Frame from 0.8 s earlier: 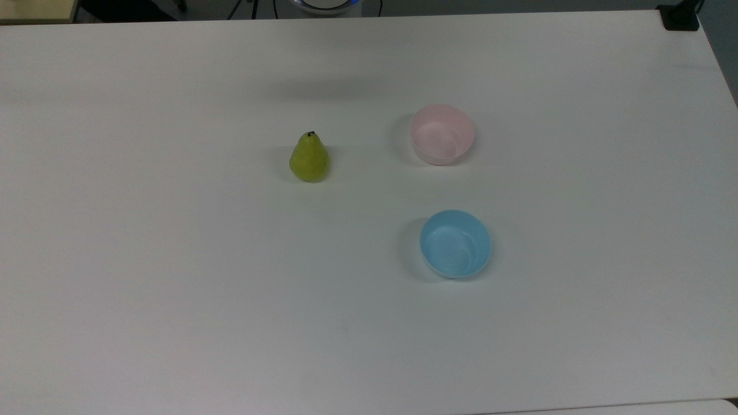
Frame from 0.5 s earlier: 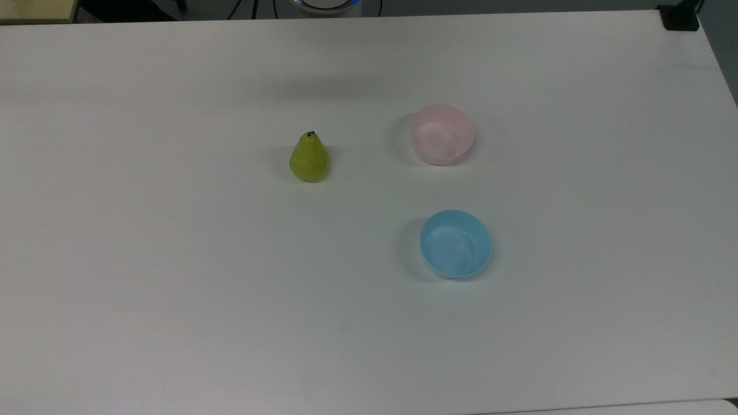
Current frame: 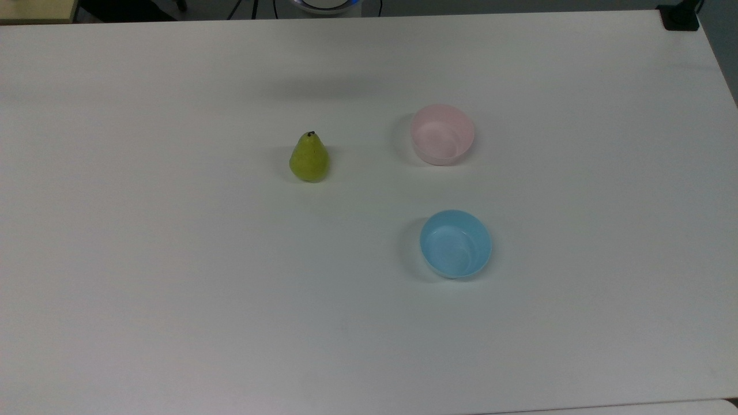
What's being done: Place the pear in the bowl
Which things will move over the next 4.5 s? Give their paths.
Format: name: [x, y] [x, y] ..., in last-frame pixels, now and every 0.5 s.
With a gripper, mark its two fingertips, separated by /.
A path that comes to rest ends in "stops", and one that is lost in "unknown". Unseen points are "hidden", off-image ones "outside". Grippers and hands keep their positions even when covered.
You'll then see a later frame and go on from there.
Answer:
green pear: [309, 158] [309, 158] [309, 158] [310, 156] [322, 153] [320, 144] [348, 132] [414, 120] [442, 124] [441, 131]
robot gripper: outside [235, 37]/[303, 27] [262, 90]/[314, 86] [292, 141]/[325, 147] [306, 143]/[336, 152] [304, 134]/[334, 143] [333, 122]/[363, 132] [399, 110]/[429, 121] [427, 116]/[458, 128] [422, 98]/[469, 111]

